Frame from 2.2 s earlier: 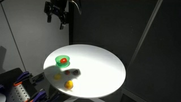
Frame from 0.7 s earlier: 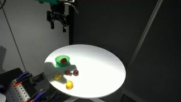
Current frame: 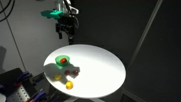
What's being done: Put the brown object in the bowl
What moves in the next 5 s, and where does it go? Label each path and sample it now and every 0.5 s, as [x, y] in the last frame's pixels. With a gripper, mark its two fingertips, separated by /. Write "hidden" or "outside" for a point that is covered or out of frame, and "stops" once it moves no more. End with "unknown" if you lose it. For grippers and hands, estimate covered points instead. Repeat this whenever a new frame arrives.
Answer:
gripper: [69, 42]/[61, 39] [74, 49]/[66, 46] [76, 54]/[69, 50] [77, 55]/[70, 51] [77, 55]/[70, 51] [77, 55]/[70, 51] [79, 56]/[72, 52] [79, 60]/[72, 55] [79, 62]/[73, 58] [79, 65]/[73, 61] [79, 69]/[73, 64]

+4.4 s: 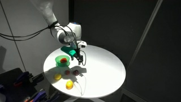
dark brown plum: [76, 73] [76, 73] [76, 73] [76, 73] [76, 73] [76, 73] [76, 73] [76, 73] [76, 73] [76, 71] [75, 67]
gripper: [79, 65]/[73, 60] [79, 68]/[73, 64] [79, 71]/[73, 67] [80, 72]/[74, 68] [80, 72]/[74, 68] [79, 73]/[73, 69] [80, 73]/[74, 69] [80, 74]/[75, 69] [79, 74]/[76, 71] [80, 72]/[77, 70] [81, 69]/[78, 67]

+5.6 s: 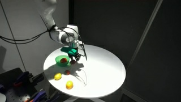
dark brown plum: [73, 62] [67, 59] [65, 58] [64, 57] [63, 59] [63, 60] stops
gripper: [76, 63]/[73, 62] [70, 60]/[66, 58] [68, 59]/[64, 58] [67, 57]/[63, 56] [67, 57]/[63, 57] [68, 59]/[63, 58] [69, 59]/[63, 57] [69, 59]/[63, 57] [70, 58]/[62, 56] [70, 55]/[63, 54] [68, 56]/[60, 54]

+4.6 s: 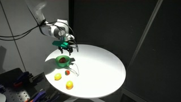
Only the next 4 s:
gripper: [70, 55]/[63, 53] [67, 56]/[59, 54] [63, 54]/[56, 51] [63, 51]/[55, 48] [60, 50]/[52, 47] [56, 48]/[48, 45] [54, 46]/[45, 43] stops

